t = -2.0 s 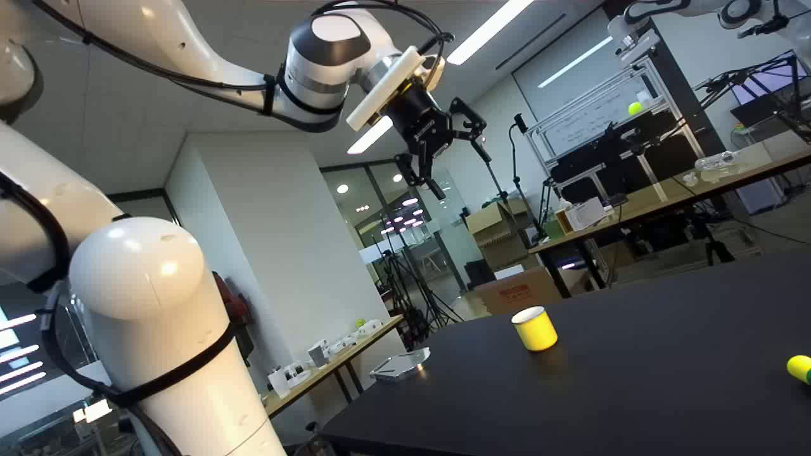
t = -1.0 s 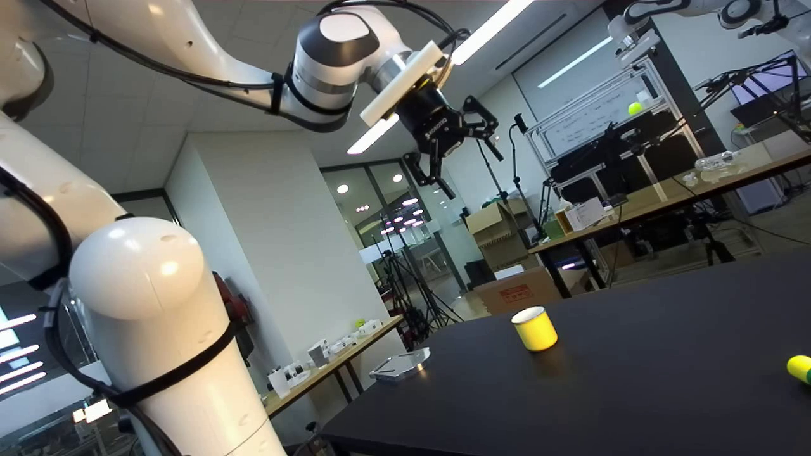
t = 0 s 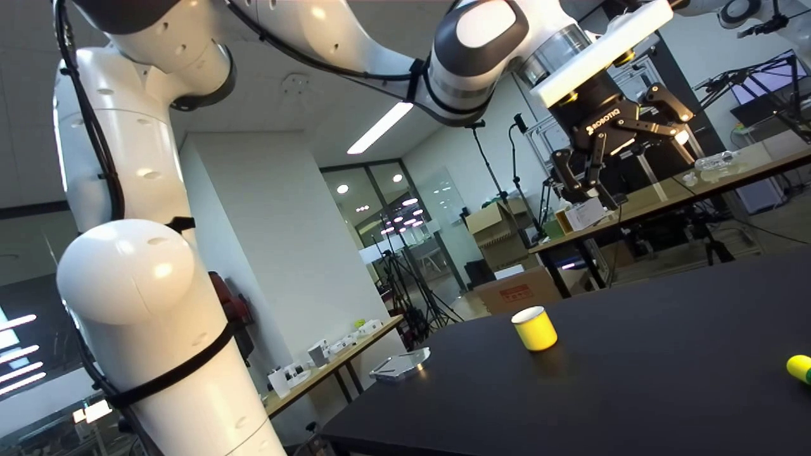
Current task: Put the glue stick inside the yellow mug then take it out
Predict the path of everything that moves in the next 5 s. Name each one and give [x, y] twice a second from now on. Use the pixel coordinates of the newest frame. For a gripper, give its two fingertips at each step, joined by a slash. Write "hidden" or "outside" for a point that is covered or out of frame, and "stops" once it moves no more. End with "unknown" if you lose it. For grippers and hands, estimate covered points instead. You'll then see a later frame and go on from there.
green and yellow glue stick: [806, 372] [806, 372] [806, 372] [806, 372] [806, 372] hidden [808, 386] [787, 319] [698, 256] [624, 243] [561, 245]
gripper: [686, 163]/[619, 205] [714, 145]/[643, 191] outside/[731, 226] outside/[771, 308] outside/[778, 354] outside outside outside/[796, 338] [710, 251]/[689, 261] [619, 239]/[610, 248] [564, 245]/[560, 251]

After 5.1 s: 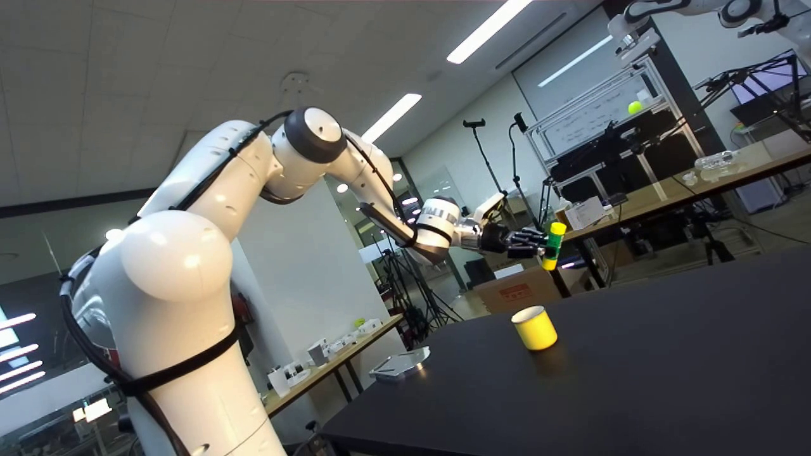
green and yellow glue stick: [553, 246] [545, 252] [542, 255] [528, 270] [531, 282] [537, 295] [533, 319] stops
gripper: [559, 246]/[556, 252] [552, 251]/[549, 256] [548, 255]/[545, 260] [531, 270]/[531, 273] [533, 282]/[533, 284] [540, 295]/[540, 296] [539, 300]/[539, 300] [529, 283]/[528, 286] [549, 268]/[543, 274] [549, 284]/[541, 293] [531, 275]/[523, 289]

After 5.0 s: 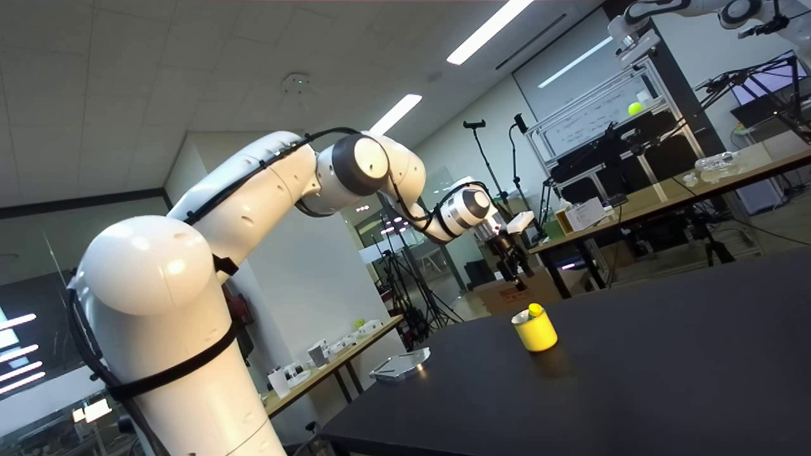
green and yellow glue stick: [536, 324] [536, 324] [536, 324] [536, 324] [536, 324] [536, 324] [535, 324] [535, 324] [532, 319] [529, 315] [525, 305]
gripper: [531, 275]/[523, 289] [540, 281]/[530, 294] [537, 283]/[528, 296] [538, 290]/[527, 304] [539, 299]/[524, 314] [540, 294]/[526, 311] [532, 308]/[522, 317] [542, 302]/[526, 317] [541, 309]/[534, 316] [538, 309]/[532, 315] [521, 286]/[517, 292]

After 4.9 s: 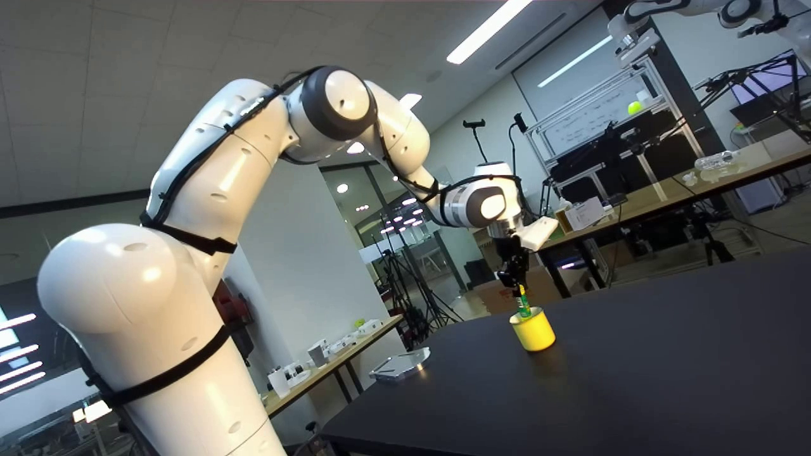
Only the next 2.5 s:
green and yellow glue stick: [526, 308] [530, 285] [571, 272] [608, 284] [621, 304] [626, 314]
gripper: [524, 289]/[519, 296] [520, 266]/[517, 272] [562, 251]/[559, 257] [598, 264]/[594, 269] [612, 283]/[608, 288] [617, 291]/[613, 297]

